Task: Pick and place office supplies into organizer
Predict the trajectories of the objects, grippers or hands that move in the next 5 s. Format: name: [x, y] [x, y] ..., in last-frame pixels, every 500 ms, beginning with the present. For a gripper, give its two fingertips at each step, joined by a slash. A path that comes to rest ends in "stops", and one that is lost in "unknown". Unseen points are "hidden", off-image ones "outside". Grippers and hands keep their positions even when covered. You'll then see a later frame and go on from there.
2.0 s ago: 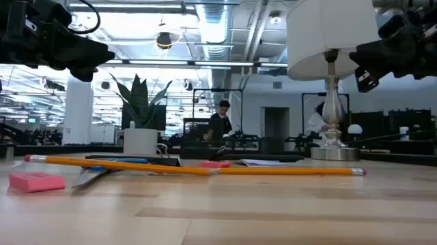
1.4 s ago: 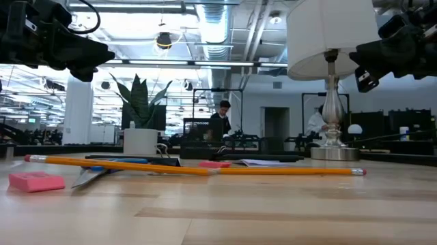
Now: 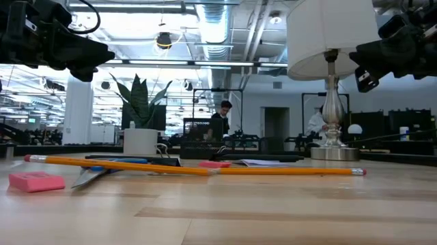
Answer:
robot's right gripper: [355, 50]/[349, 56] [355, 50]/[349, 56] [355, 50]/[349, 56] [354, 50]/[348, 56] [352, 49]/[346, 55] [354, 30]/[348, 36] [336, 69]/[334, 73] [338, 85]/[333, 92] [330, 101]/[327, 108] [320, 97]/[322, 104] [328, 114]/[327, 121]

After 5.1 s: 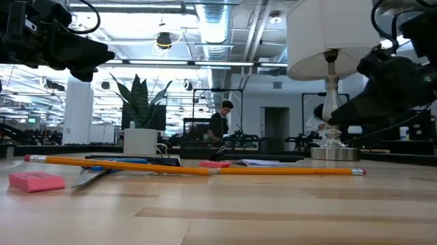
robot's right gripper: [333, 118]/[329, 124] [329, 130]/[326, 132] [319, 133]/[317, 135] [312, 138]/[311, 139] [302, 151]/[301, 151] [296, 154]/[296, 154] [293, 154]/[292, 154] [293, 155]/[292, 155] [295, 158]/[293, 157] [300, 165]/[298, 164] [292, 159]/[290, 158]

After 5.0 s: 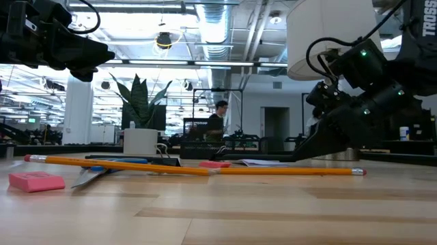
robot's right gripper: [292, 159]/[290, 158] [290, 155]/[288, 155] [286, 150]/[284, 150] [280, 146]/[280, 147] [280, 146]/[280, 147] [273, 154]/[274, 155] [278, 162]/[279, 163] [283, 163]/[284, 163] [283, 163]/[284, 163] [283, 163]/[283, 163] [281, 159]/[281, 159]

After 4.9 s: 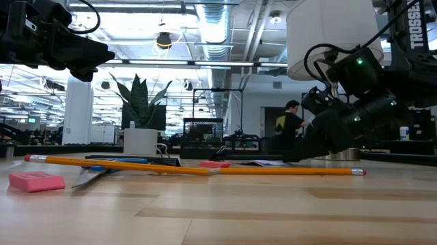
black pen: [262, 157] [262, 157] [263, 158] [264, 157] [259, 153] [249, 139] [240, 121] [229, 104] [227, 88] [230, 79] [226, 82]
robot's right gripper: [281, 160]/[282, 160] [281, 159]/[281, 159] [282, 160]/[282, 160] [280, 159]/[280, 159] [277, 154]/[277, 154] [275, 138]/[275, 138] [259, 124]/[259, 124] [243, 101]/[243, 100] [241, 85]/[241, 84] [242, 76]/[242, 75] [240, 74]/[240, 74]

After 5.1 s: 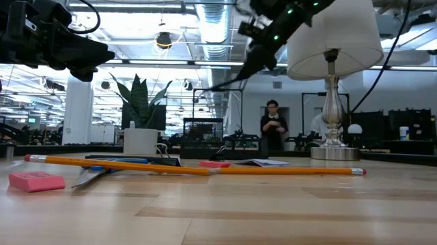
black pen: [225, 84] [218, 106] [215, 113] [213, 119] [211, 118] [210, 122] [209, 131] stops
robot's right gripper: [237, 81]/[237, 80] [231, 97]/[231, 97] [227, 105]/[227, 104] [226, 107]/[225, 106] [223, 106]/[222, 105] [222, 105]/[221, 104] [222, 103]/[221, 102] [230, 89]/[229, 89] [232, 86]/[233, 87] [218, 76]/[221, 77] [236, 101]/[239, 101]

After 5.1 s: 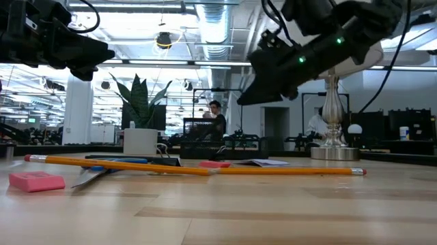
robot's left gripper: [114, 55]/[108, 49] [112, 99]/[109, 98] [104, 128]/[102, 127] [101, 146]/[99, 145] [100, 154]/[96, 153] [101, 157]/[98, 156] [104, 159]/[100, 159] [105, 167]/[101, 166] [102, 168]/[98, 168] [100, 169]/[96, 169] [98, 170]/[94, 169]
robot's right gripper: [239, 104]/[242, 105] [245, 112]/[249, 112] [247, 114]/[250, 113] [240, 109]/[242, 108] stops

